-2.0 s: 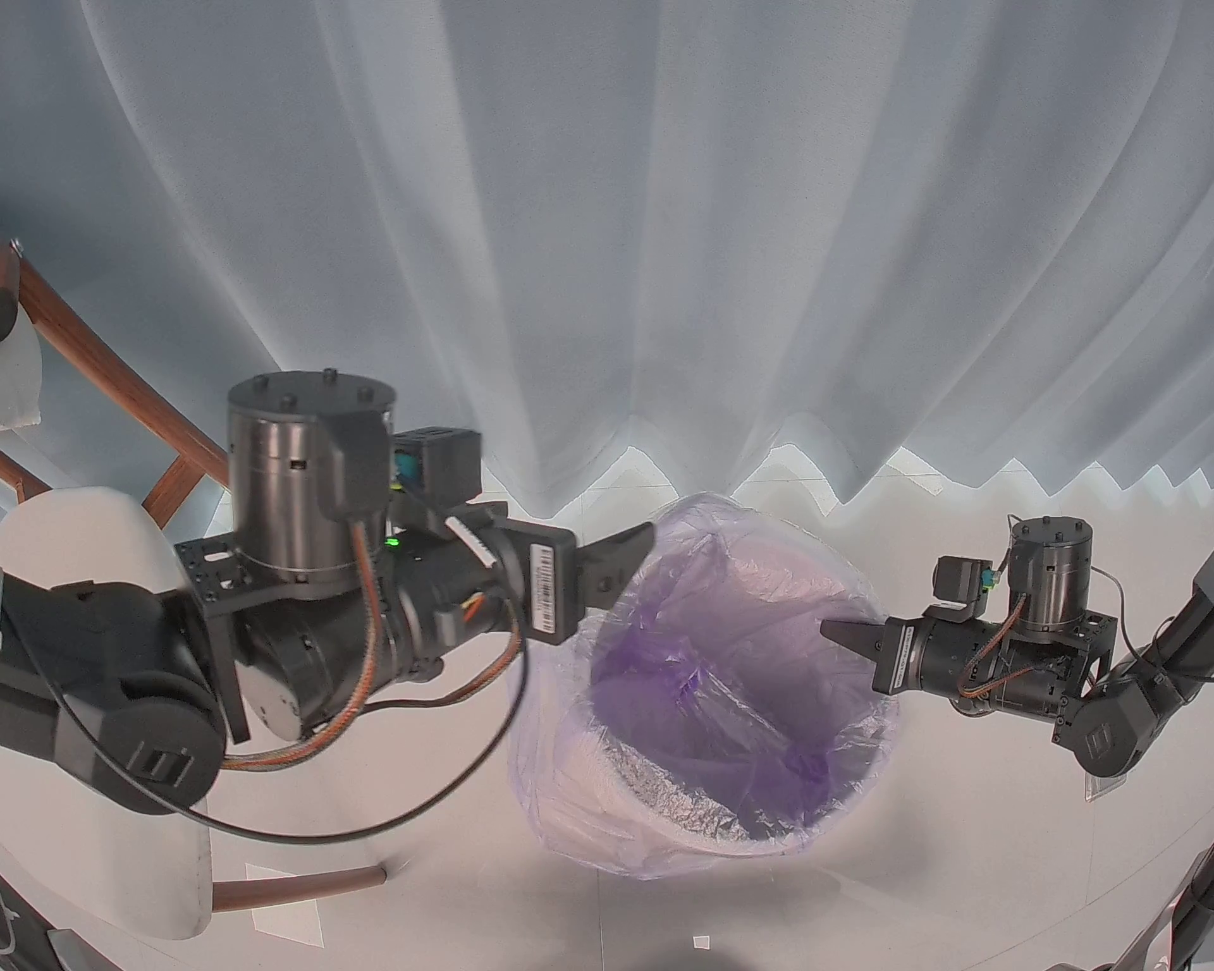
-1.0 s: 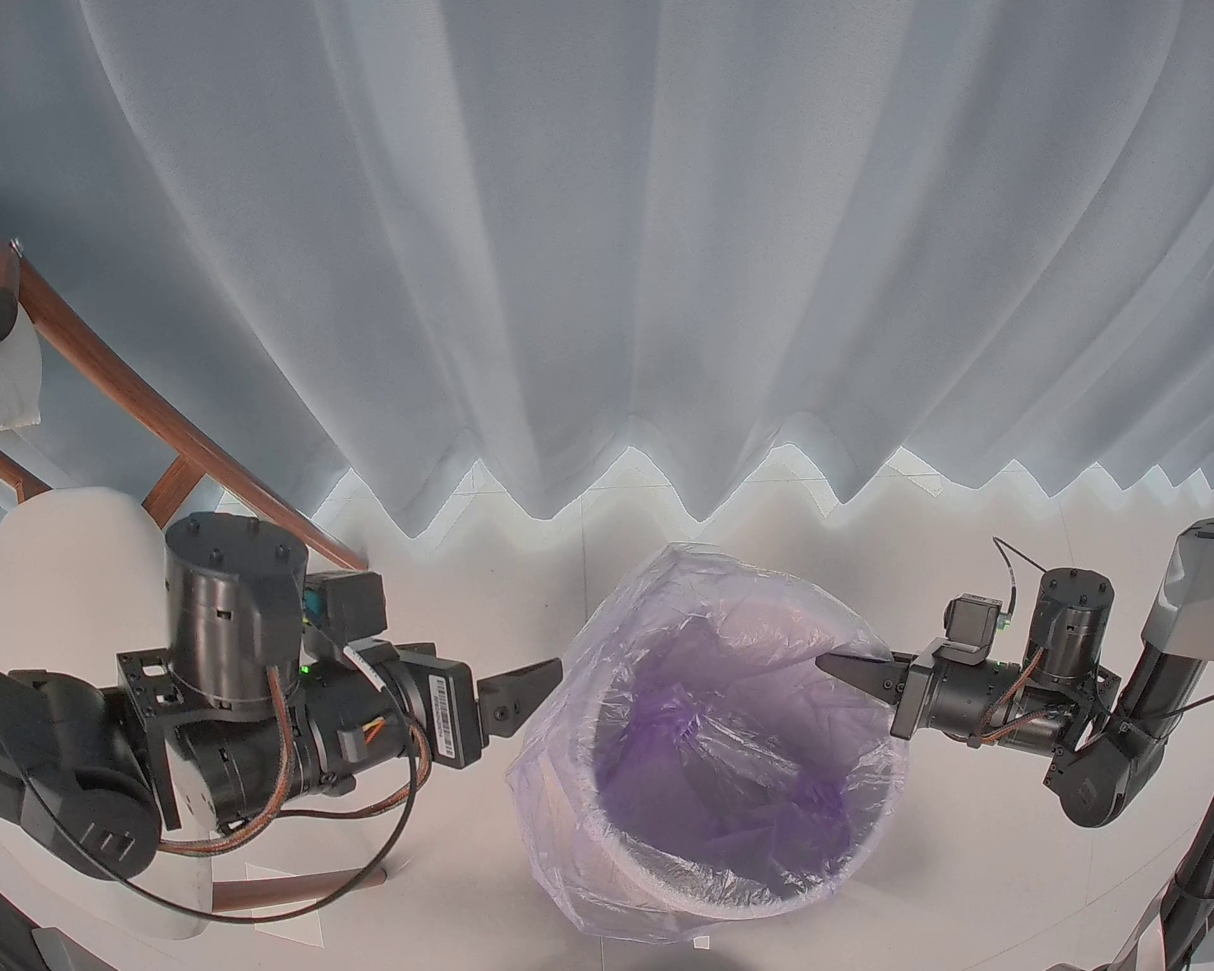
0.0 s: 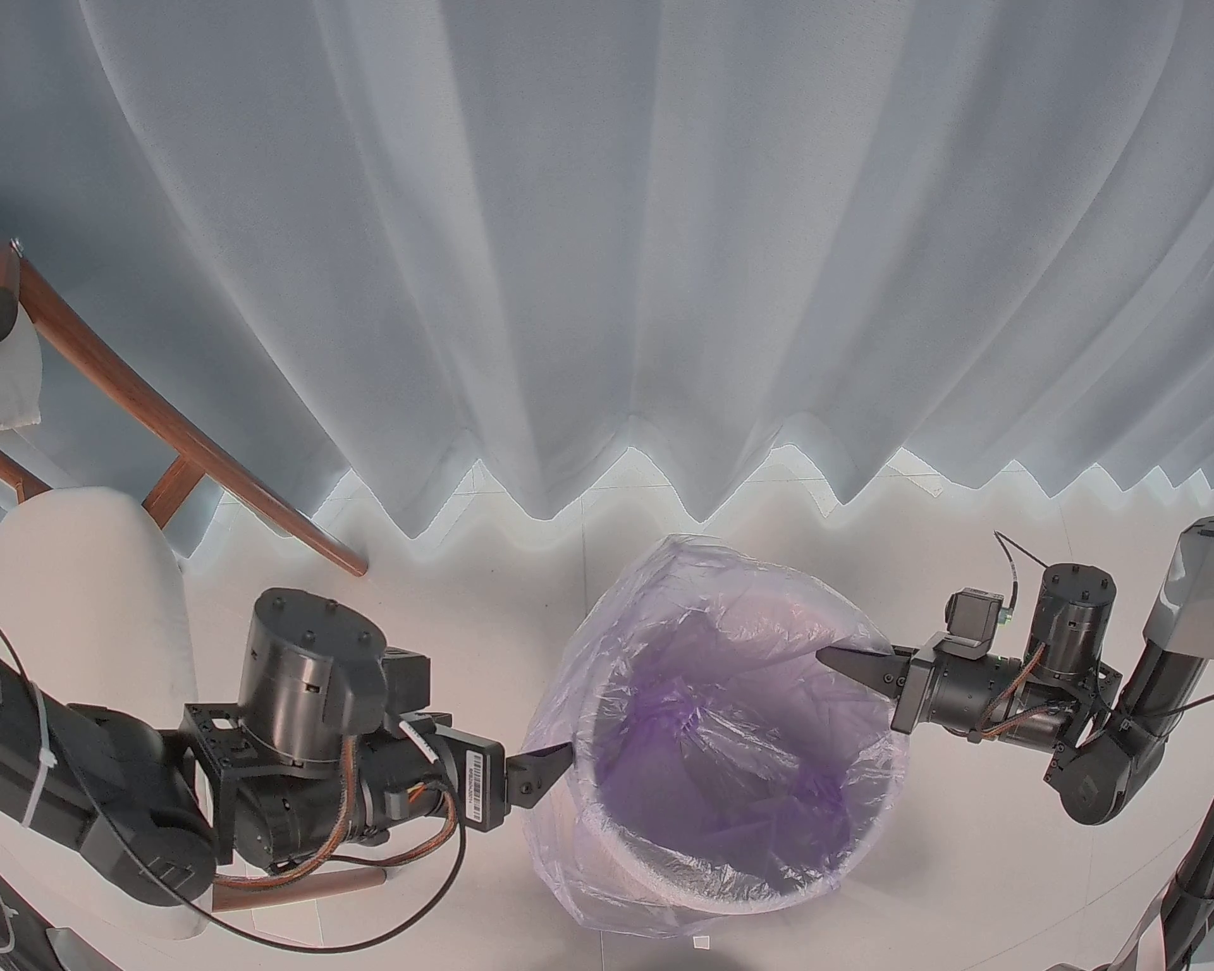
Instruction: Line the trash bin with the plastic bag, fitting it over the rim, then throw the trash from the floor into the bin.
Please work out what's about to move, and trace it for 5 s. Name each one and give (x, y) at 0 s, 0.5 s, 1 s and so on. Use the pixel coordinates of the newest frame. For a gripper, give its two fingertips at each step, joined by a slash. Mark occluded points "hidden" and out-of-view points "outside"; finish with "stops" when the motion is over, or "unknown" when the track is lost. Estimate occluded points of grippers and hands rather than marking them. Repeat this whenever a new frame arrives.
purple plastic bag: (717, 740) (714, 740) (722, 740) (733, 726) (742, 704) (746, 688) (671, 738) (665, 746) (658, 754) (654, 751) (653, 739)
round white trash bin: (726, 743) (725, 746) (731, 743) (742, 728) (753, 707) (747, 690) (671, 740) (665, 748) (658, 756) (654, 753) (653, 740)
robot's left gripper: (453, 722)/(568, 752) (453, 647)/(567, 663) (450, 648)/(558, 659) (439, 659)/(545, 669) (423, 616)/(532, 622) (365, 502)/(477, 484) (198, 325)/(303, 269) (98, 332)/(183, 273) (96, 362)/(168, 318) (237, 552)/(339, 642) (216, 547)/(317, 625)
robot's right gripper: (820, 659)/(826, 656) (821, 659)/(826, 655) (830, 642)/(834, 638) (853, 615)/(856, 612) (863, 603)/(866, 601) (834, 615)/(842, 614) (757, 665)/(765, 662) (734, 690)/(743, 686) (729, 696)/(738, 692) (720, 676)/(729, 672) (691, 685)/(749, 664)

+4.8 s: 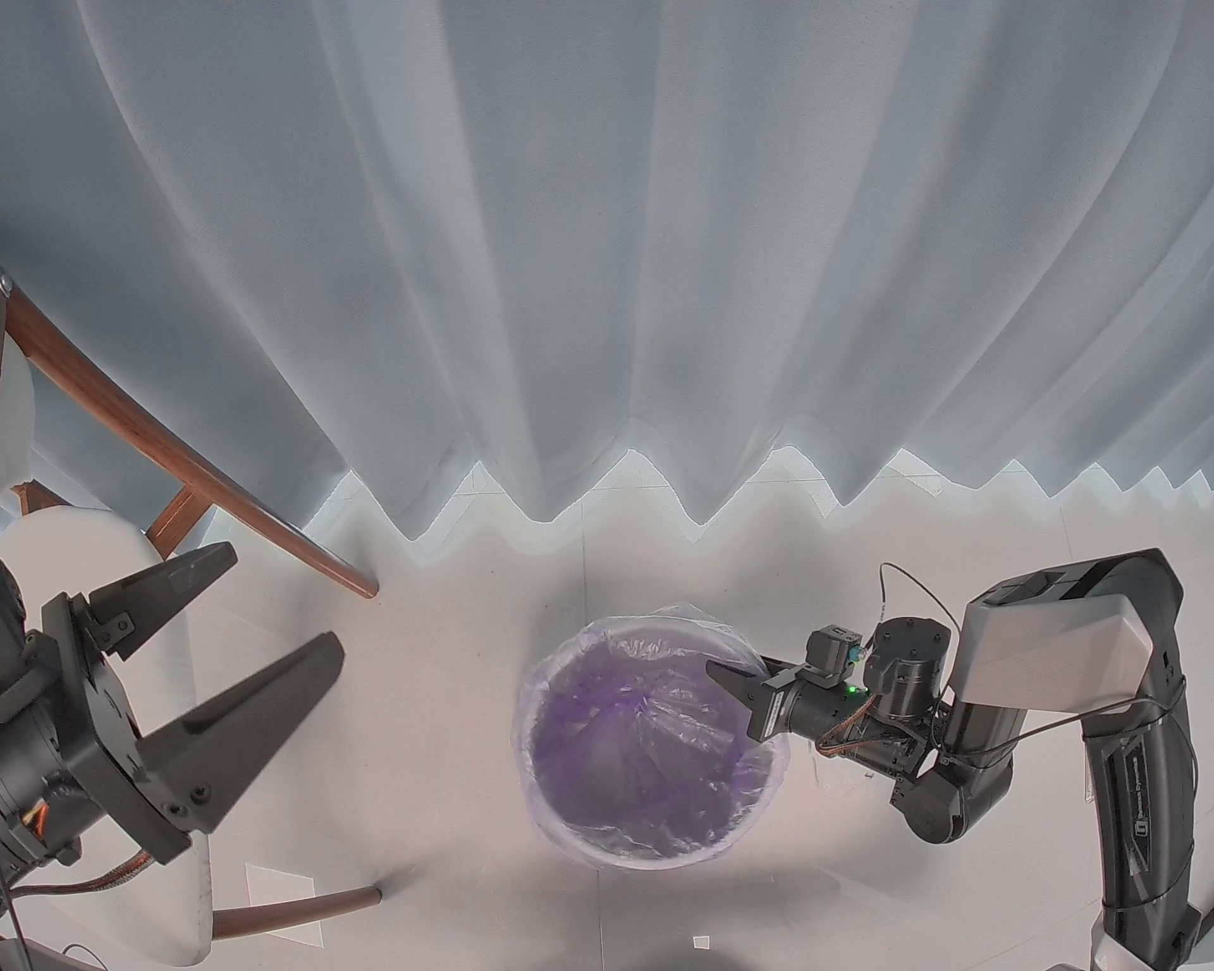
purple plastic bag: (653, 740) (655, 737) (632, 715) (576, 661) (546, 628) stops
round white trash bin: (653, 742) (655, 738) (632, 715) (576, 661) (546, 628) stops
crumpled white paper: (844, 755) (845, 755) (829, 740) (789, 700) (766, 677) stops
robot's left gripper: (231, 556)/(332, 651) (224, 575)/(306, 624) (264, 691)/(346, 775) (300, 670)/(355, 735) (349, 761)/(439, 773) (417, 807)/(521, 826) (448, 807)/(549, 825) (520, 808)/(525, 809) (534, 757)/(538, 758) (532, 751)/(537, 752) (531, 783)/(535, 784)
robot's right gripper: (710, 671)/(729, 664) (716, 701)/(776, 682) (795, 665)/(852, 656) (931, 633)/(979, 631) (959, 604)/(1008, 609) (958, 603)/(1010, 603) (960, 602)/(1012, 598) (964, 597)/(1012, 597) (966, 596)/(1014, 595) (974, 589)/(1021, 590) (981, 594)/(1027, 594)

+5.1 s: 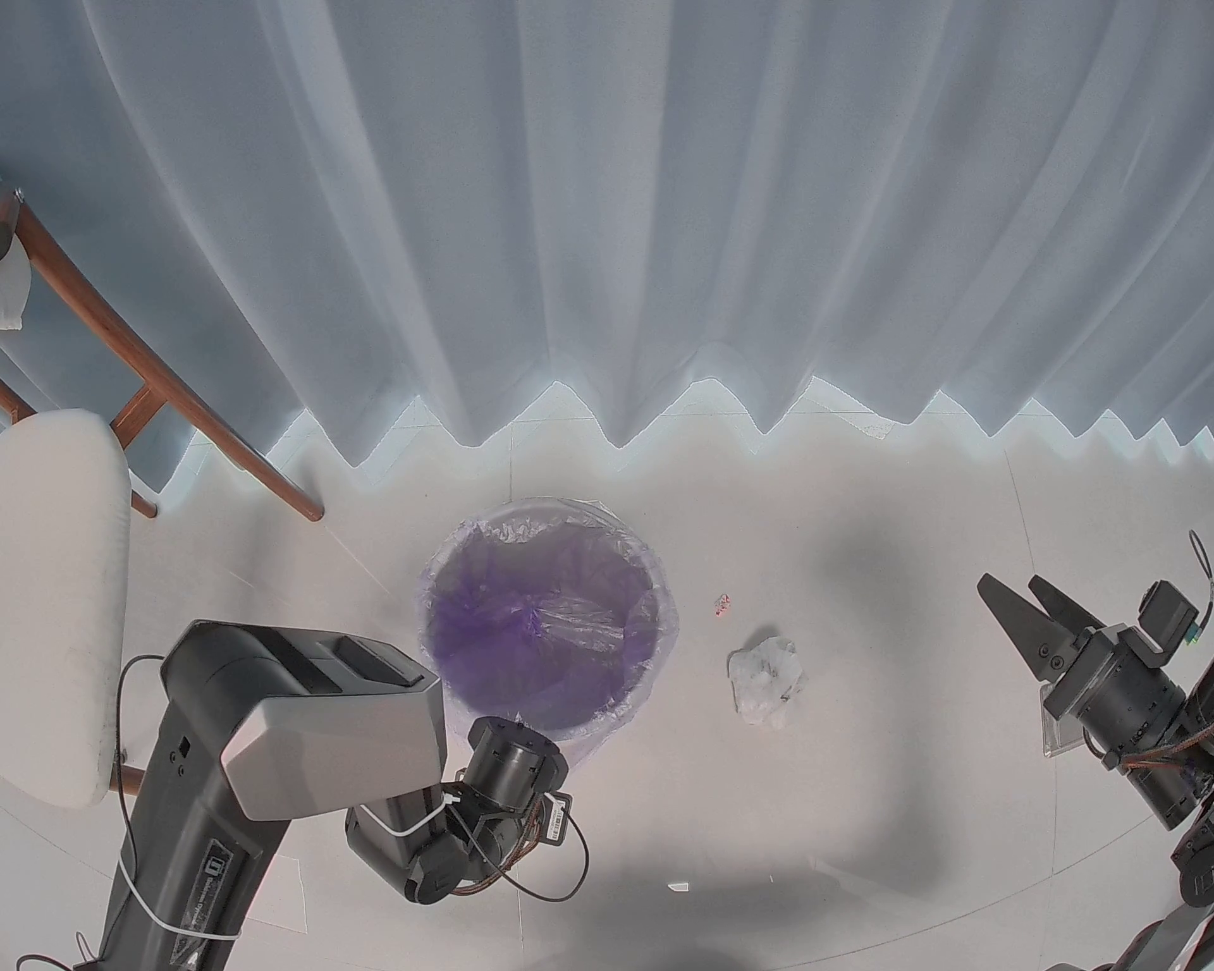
purple plastic bag: (546, 632) (553, 625) (556, 622) (556, 622) (554, 622) (554, 619) (555, 588) (555, 535) (554, 522) stops
round white trash bin: (546, 630) (552, 619) (554, 614) (554, 614) (554, 614) (554, 611) (555, 581) (555, 530) (554, 518) stops
crumpled white paper: (766, 679) (766, 679) (766, 679) (766, 679) (766, 679) (766, 676) (766, 649) (764, 605) (764, 594) hidden hidden
robot's left gripper: (529, 788)/(533, 789) (562, 759)/(566, 760) (551, 772)/(556, 773) (396, 587)/(401, 586) (222, 424)/(224, 420) (201, 427)/(203, 422) (216, 471)/(218, 466) (194, 456)/(196, 450) (179, 441)/(181, 435) (173, 464)/(175, 458) (167, 489)/(169, 484)
robot's right gripper: (982, 593)/(1029, 593) (984, 593)/(1030, 593) (982, 599)/(1029, 600) (968, 638)/(1022, 642) (906, 633)/(974, 647) (825, 599)/(894, 614) (799, 588)/(866, 604) (710, 598)/(781, 606) (660, 585)/(731, 593) (640, 568)/(708, 580) (639, 598)/(705, 608)

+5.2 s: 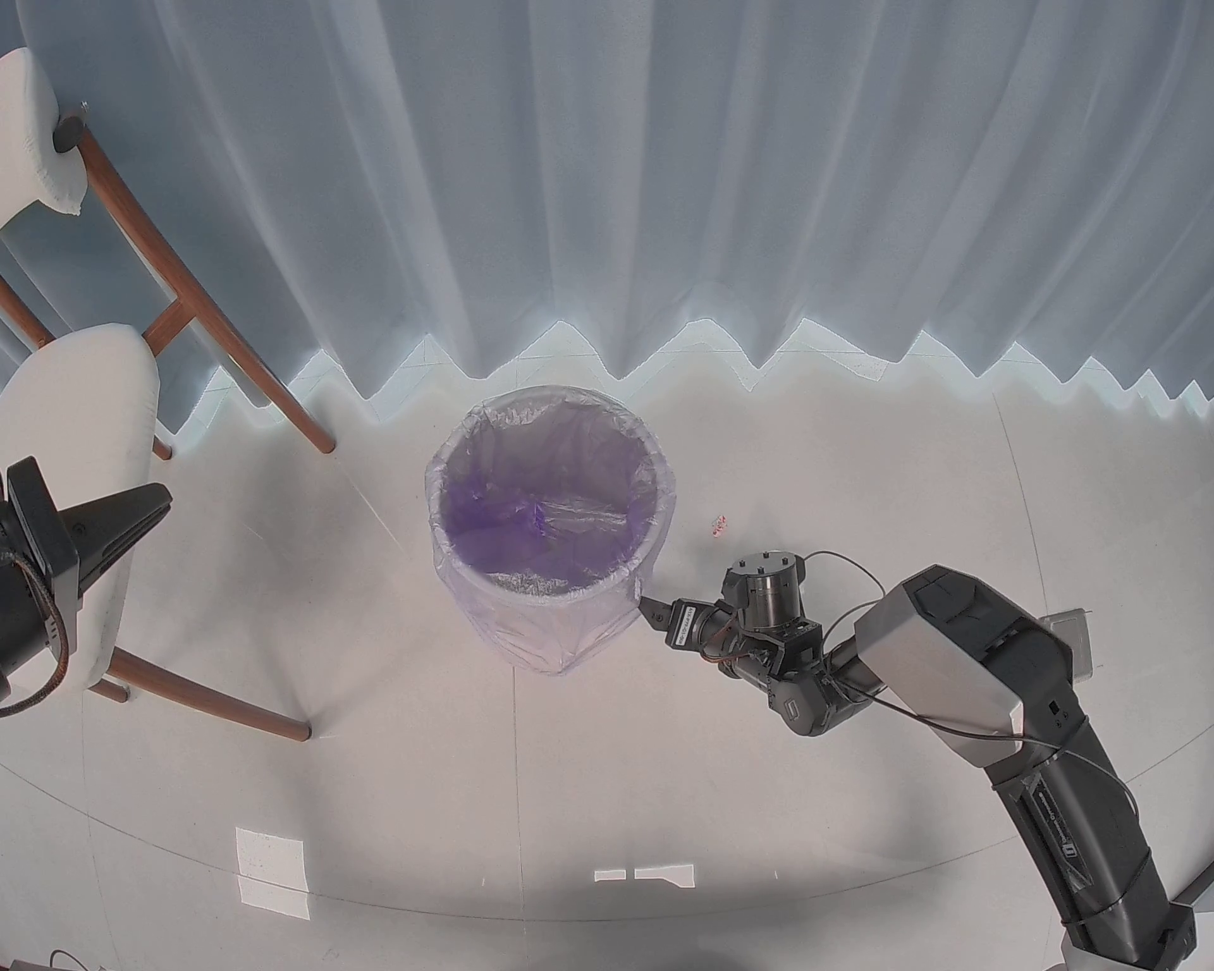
purple plastic bag: (550, 525) (552, 527) (552, 531) (552, 534) (552, 537) (552, 539) (552, 539) (552, 547) (557, 591) (582, 634) (606, 677)
round white trash bin: (550, 520) (552, 522) (552, 525) (552, 528) (552, 531) (552, 533) (552, 533) (552, 542) (557, 585) (582, 629) (606, 672)
crumpled white paper: hidden (764, 596) (764, 601) (763, 601) (762, 601) (778, 602) (825, 620) (821, 660) (757, 675) (722, 685) (687, 696)
robot's left gripper: (166, 503)/(168, 499) (165, 516)/(167, 512) (160, 523)/(163, 520) (167, 589)/(170, 587) (156, 591)/(158, 588) (122, 484)/(123, 480) (115, 472)/(117, 469) (117, 456)/(119, 453) (115, 460)/(117, 458) (99, 458)/(101, 455) (98, 472)/(101, 470)
robot's right gripper: (642, 605)/(708, 615) (674, 620)/(743, 643) (751, 604)/(821, 614) (750, 594)/(817, 596) (744, 610)/(796, 611) (786, 594)/(792, 595) (840, 622)/(846, 622) (839, 648)/(845, 646) (769, 665)/(776, 661) (709, 683)/(715, 678) (678, 717)/(685, 711)

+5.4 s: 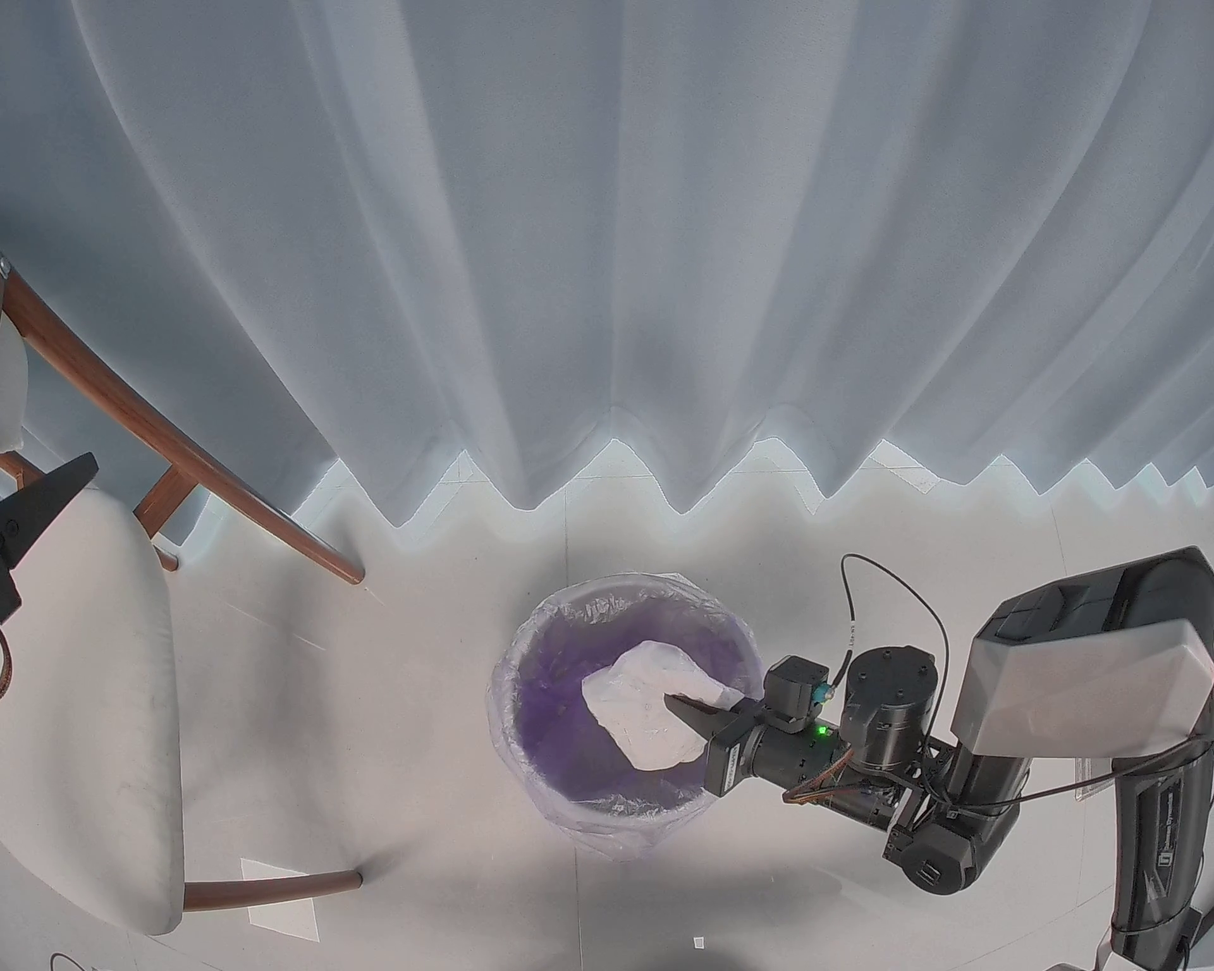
purple plastic bag: (626, 711) (626, 710) (626, 702) (624, 658) (622, 597) (620, 563) (626, 559) (709, 556) (750, 559) (791, 563) (791, 563)
round white trash bin: (626, 707) (627, 705) (628, 696) (626, 652) (624, 590) (622, 556) (628, 552) (711, 550) (752, 555) (793, 559) (793, 559)
crumpled white paper: (658, 704) (661, 695) (661, 689) (658, 650) (654, 591) (653, 559) (658, 556) (728, 556) (765, 559) (802, 563) (802, 563)
robot's left gripper: (91, 468)/(94, 466) (74, 464)/(76, 462) (47, 436)/(49, 433) (9, 535)/(9, 533) (19, 700)/(21, 701) (110, 834)/(114, 837) (133, 860)/(137, 863) (129, 858)/(133, 860) (123, 854)/(127, 857) (103, 843)/(107, 845) (119, 855)/(124, 858)
robot's right gripper: (669, 703)/(676, 698) (635, 722)/(705, 676) (710, 675)/(788, 633) (942, 568)/(1006, 547) (1063, 695)/(1123, 659) (1104, 832)/(1169, 774) (1126, 836)/(1189, 776) stops

